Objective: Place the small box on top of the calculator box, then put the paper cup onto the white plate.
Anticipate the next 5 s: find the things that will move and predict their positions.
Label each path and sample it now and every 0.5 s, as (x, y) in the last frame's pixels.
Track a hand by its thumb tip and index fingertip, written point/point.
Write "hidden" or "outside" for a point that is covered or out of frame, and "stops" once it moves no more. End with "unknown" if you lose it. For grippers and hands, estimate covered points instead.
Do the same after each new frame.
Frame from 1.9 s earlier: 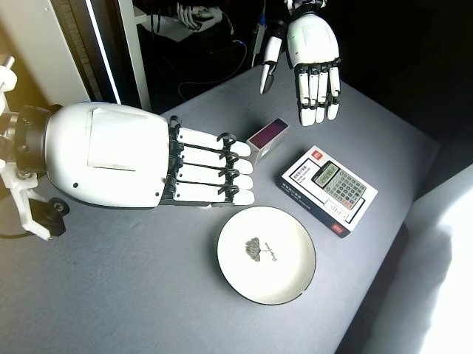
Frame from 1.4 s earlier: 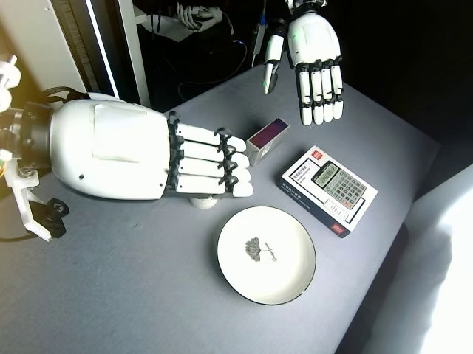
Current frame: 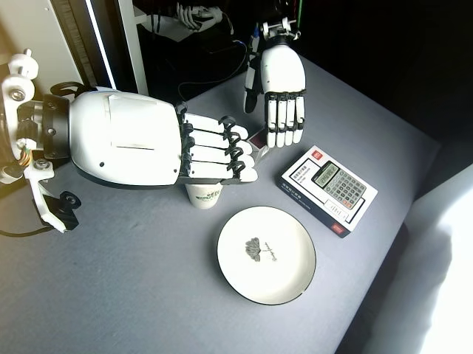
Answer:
small purple and white box: (267, 142) (267, 142) (261, 132) (273, 136) (285, 139) (299, 145) (317, 158) (323, 164) (322, 166) (321, 171) (321, 172)
left robot hand: (169, 125)/(248, 134) (169, 125)/(248, 135) (169, 125)/(248, 133) (169, 125)/(248, 133) (169, 125)/(248, 133) (169, 125)/(248, 133) (169, 124)/(248, 132) (169, 124)/(247, 131) (168, 123)/(246, 131) (168, 124)/(246, 133) (192, 127)/(264, 132)
right robot hand: (248, 113)/(271, 147) (259, 123)/(282, 156) (265, 124)/(266, 152) (278, 127)/(283, 152) (290, 130)/(299, 152) (305, 135)/(317, 156) (324, 148)/(338, 171) (328, 154)/(345, 177) (326, 155)/(344, 180) (321, 159)/(340, 191) (300, 157)/(343, 195)

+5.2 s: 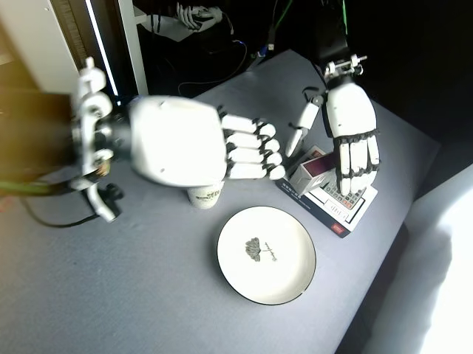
white paper cup with green print: (204, 184) (204, 184) (204, 184) (204, 184) (204, 184) (203, 184) (201, 183) (221, 195) (250, 212) (279, 230) (273, 236)
left robot hand: (207, 129)/(275, 131) (213, 134)/(270, 129) (206, 144)/(259, 136) (200, 152)/(249, 142) (195, 155)/(246, 145) (192, 158)/(243, 147) (191, 158)/(234, 149) (213, 170)/(255, 161) (245, 186)/(290, 177) (278, 203)/(324, 194) (268, 216)/(317, 205)
right robot hand: (288, 156)/(345, 195) (279, 129)/(333, 169) (260, 100)/(304, 141) (245, 79)/(280, 121) (243, 79)/(272, 121) (245, 82)/(272, 123) (245, 82)/(272, 124) (246, 82)/(273, 124) (248, 83)/(274, 124) stops

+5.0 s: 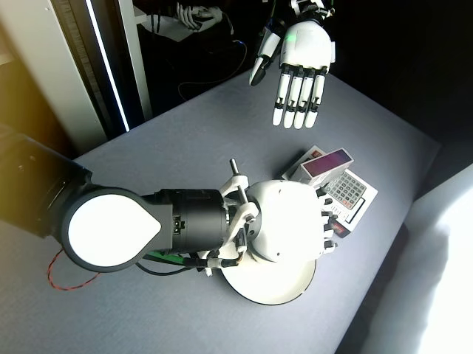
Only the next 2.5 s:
left robot hand: (266, 218)/(316, 206) (260, 222)/(313, 209) (259, 222)/(317, 208) (255, 218)/(335, 206) (255, 202)/(341, 204) (258, 181)/(356, 185)

